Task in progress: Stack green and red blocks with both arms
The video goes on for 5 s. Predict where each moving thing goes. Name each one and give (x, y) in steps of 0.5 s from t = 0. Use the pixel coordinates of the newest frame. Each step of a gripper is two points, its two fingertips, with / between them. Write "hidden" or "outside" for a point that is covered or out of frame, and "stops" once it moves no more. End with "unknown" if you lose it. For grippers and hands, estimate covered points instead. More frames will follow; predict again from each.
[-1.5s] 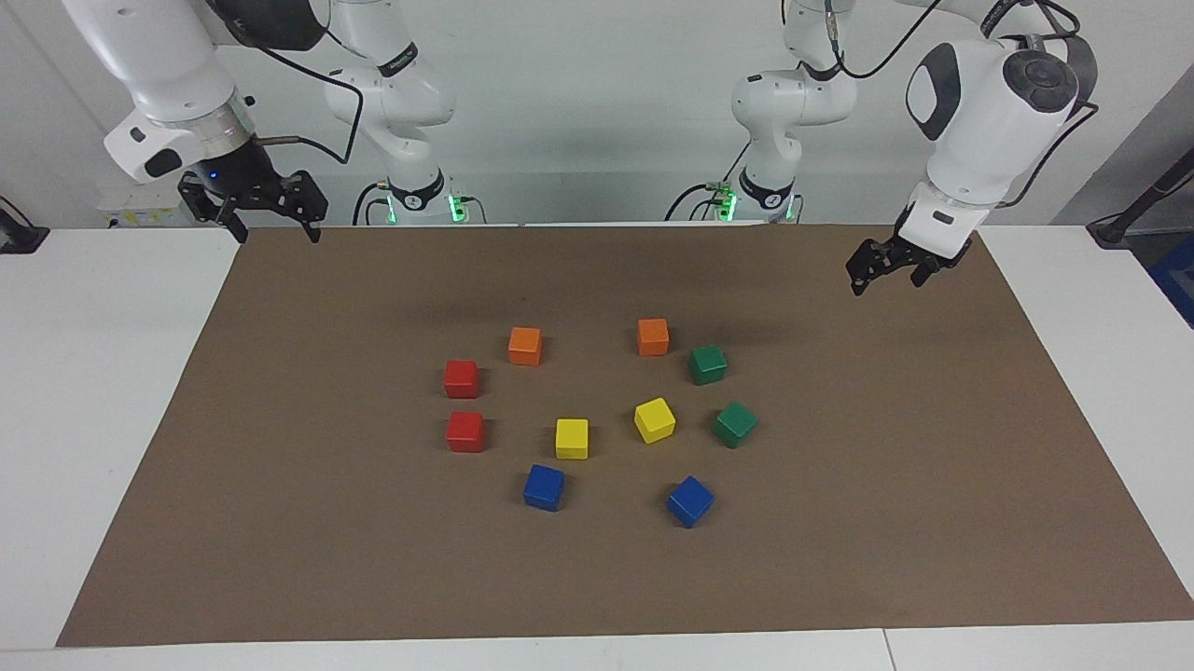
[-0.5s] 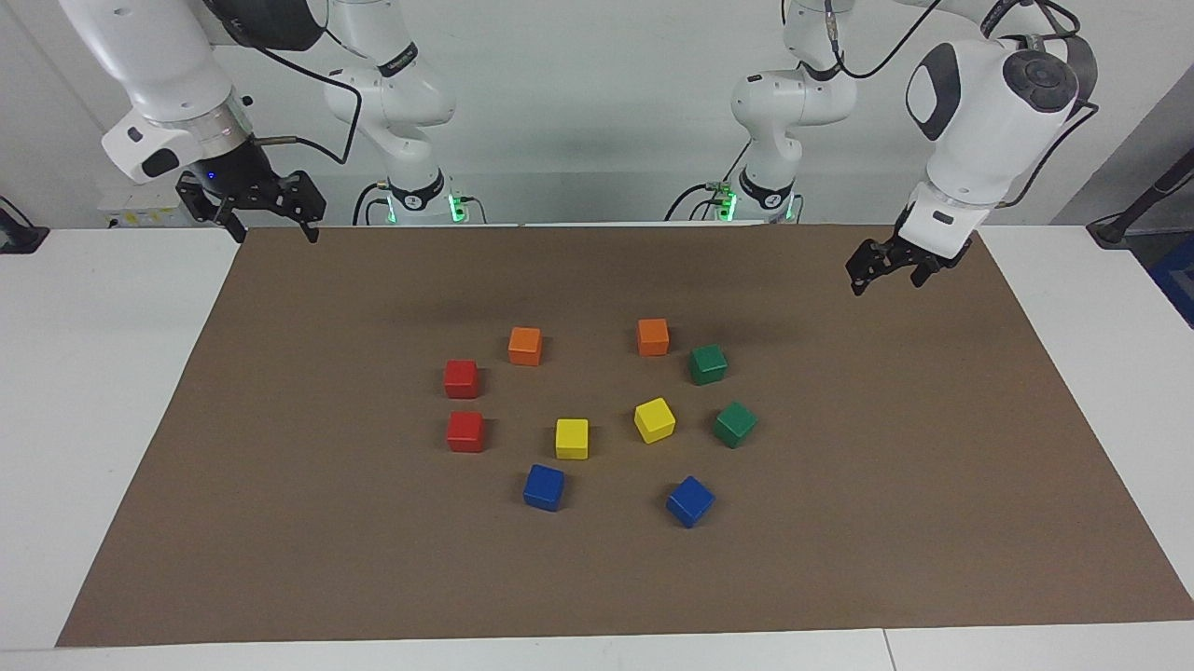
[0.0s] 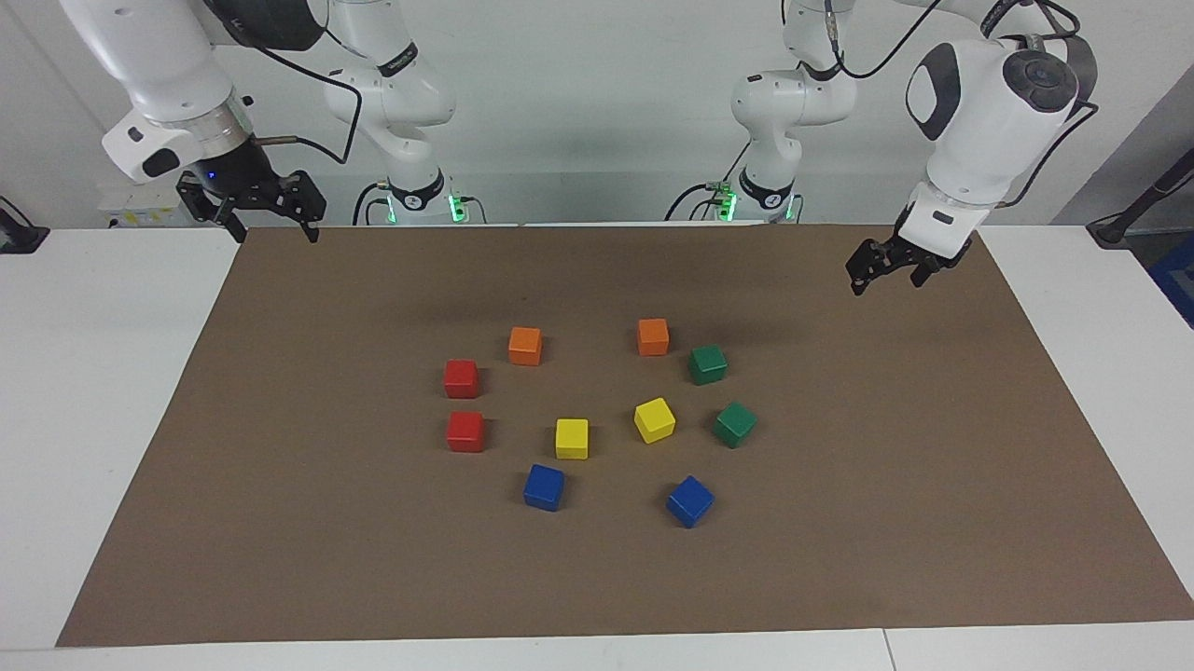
red block: (461, 378) (461, 378) (461, 378) (461, 378) (461, 378) (461, 378) (461, 378) (461, 378) (452, 375) (376, 376) (334, 393)
robot's left gripper: (861, 290)/(915, 281) (861, 290)/(915, 281) (861, 290)/(915, 281) (861, 290)/(915, 281) (861, 290)/(915, 282) (837, 302)/(886, 288) (748, 338)/(793, 321) (699, 363)/(741, 345) (680, 372)/(720, 354) (684, 374)/(721, 357) (692, 372)/(715, 361)
robot's right gripper: (244, 237)/(312, 237) (322, 264)/(386, 264) (372, 301)/(432, 302) (414, 339)/(470, 338) (423, 363)/(476, 362) (429, 378)/(481, 377) (431, 379)/(481, 378) (435, 381)/(479, 380) (439, 377)/(468, 377) (346, 379)/(379, 376) (312, 396)/(345, 393)

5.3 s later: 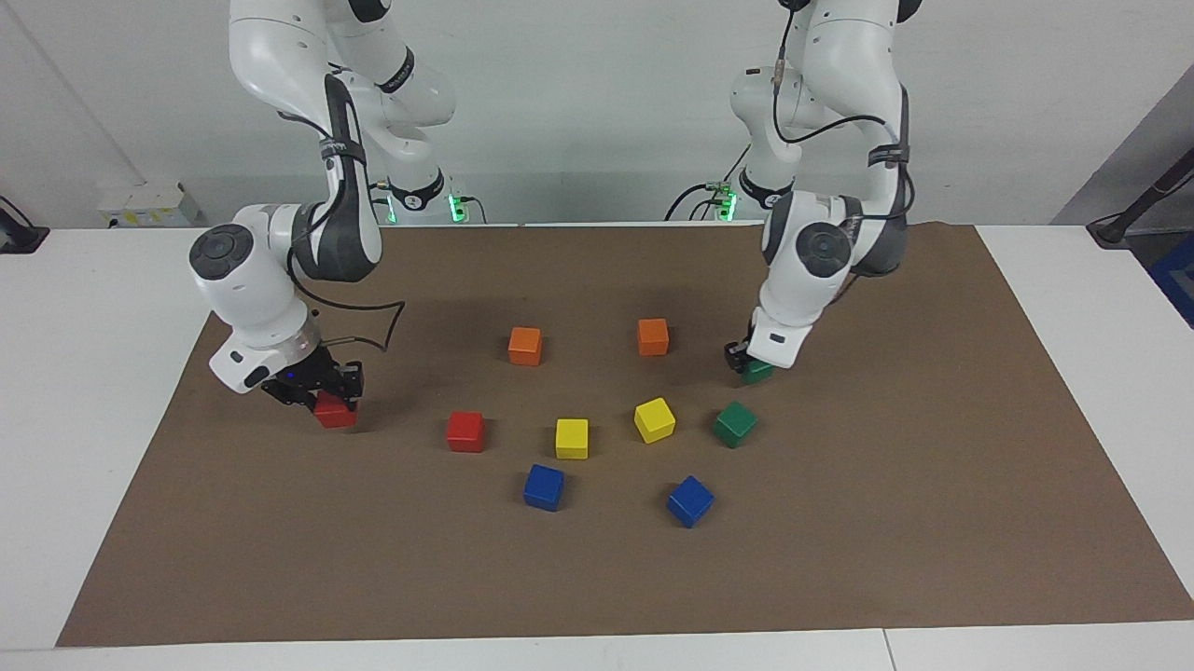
green block: (754, 365) (861, 374) (883, 392) stops
robot's left gripper: (738, 370)/(763, 360) (852, 374)/(880, 370) (868, 393)/(897, 392) (866, 392)/(894, 391) (864, 391)/(892, 389) (856, 391)/(903, 386) (855, 400)/(895, 383) (778, 414)/(808, 381) (735, 435)/(765, 401) (726, 440)/(755, 407) (724, 440)/(753, 408)
robot's right gripper: (318, 410)/(350, 407) (322, 424)/(354, 421) (321, 424)/(352, 421) (322, 423)/(353, 420) (322, 424)/(354, 421) (324, 404)/(381, 398) (422, 385)/(481, 381) (431, 420)/(487, 417) (433, 425)/(487, 423) stops

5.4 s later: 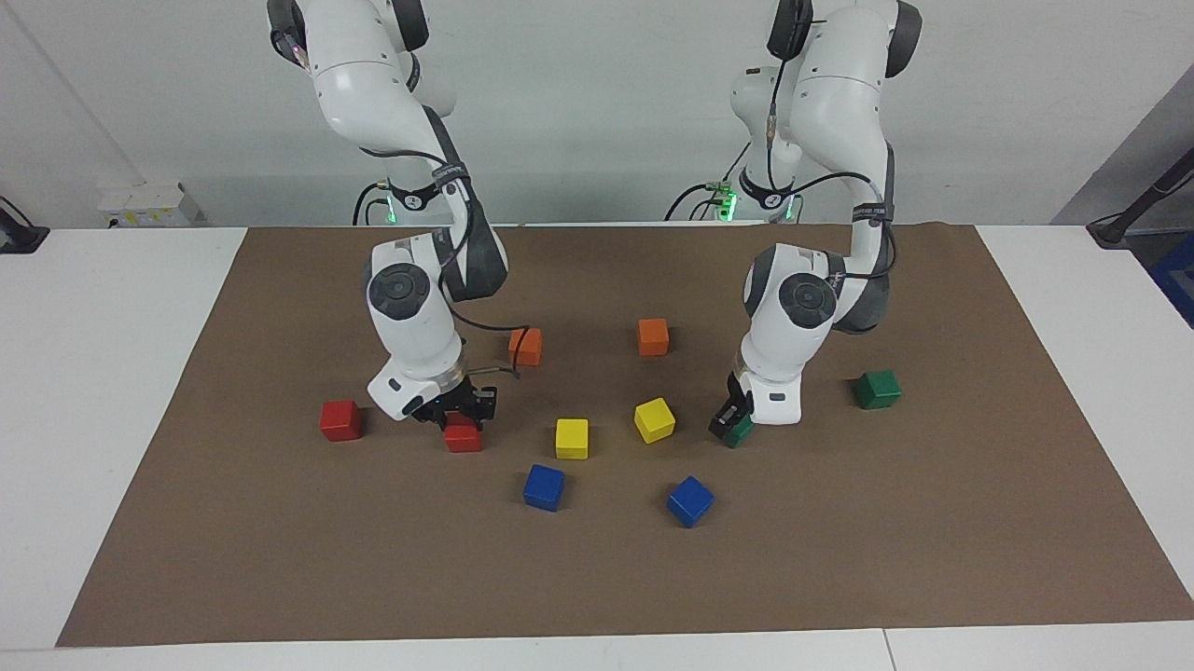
red block: (463, 431) (403, 414) (325, 393) (319, 396) (323, 401) stops
green block: (733, 425) (798, 400) (885, 367) stops
robot's left gripper: (721, 436)/(741, 413) (760, 414)/(781, 397) (864, 371)/(892, 365) (882, 370)/(910, 369) (876, 372)/(904, 370) (876, 372)/(904, 370) (868, 370)/(907, 367) (864, 369)/(912, 365) (888, 344)/(940, 339) (900, 297)/(954, 292) (877, 299)/(933, 296)
robot's right gripper: (446, 428)/(476, 427) (372, 413)/(406, 411) (302, 388)/(338, 382) (299, 392)/(334, 388) (307, 396)/(341, 391) (310, 402)/(344, 397) stops

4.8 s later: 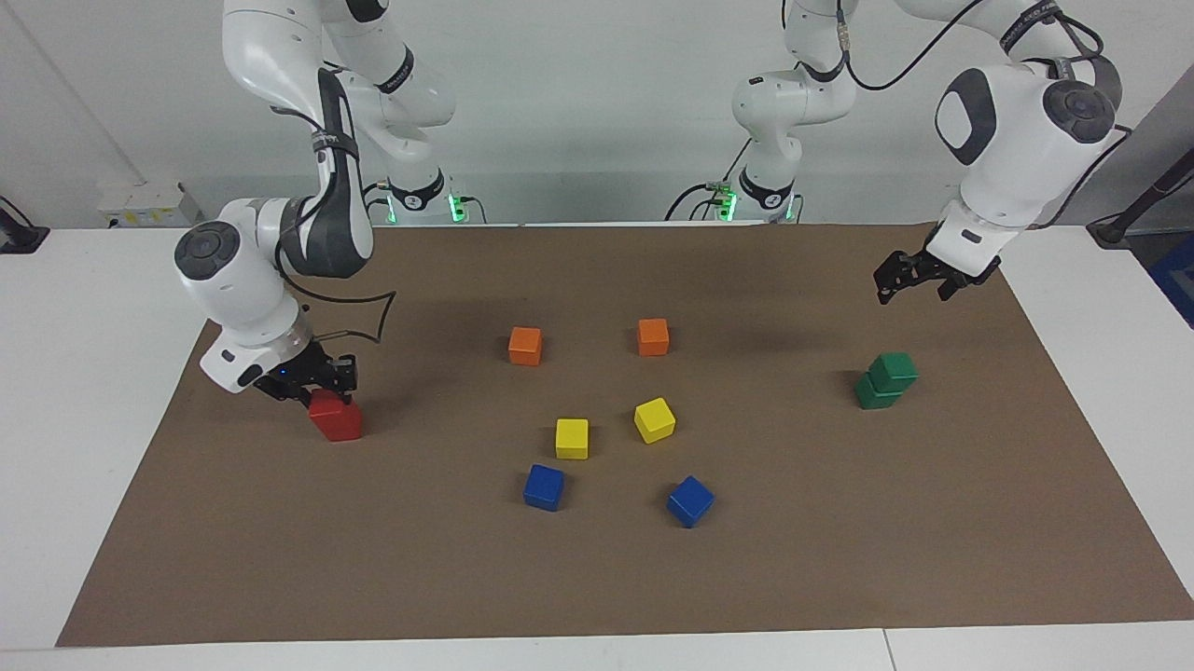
robot's left gripper: (886, 299)/(941, 295) (884, 299)/(940, 295) (881, 298)/(938, 295) (880, 298)/(937, 295) (879, 297)/(936, 295) (885, 292)/(944, 289) (885, 287)/(944, 285) (892, 280)/(952, 277) stops
robot's right gripper: (312, 405)/(345, 400) (312, 405)/(345, 401) (298, 403)/(354, 396) (297, 402)/(354, 395) (284, 333)/(351, 323) (260, 252)/(331, 245) (250, 224)/(320, 220) (243, 226)/(312, 222) (242, 232)/(311, 230) (232, 230)/(302, 230) (229, 230)/(299, 230)

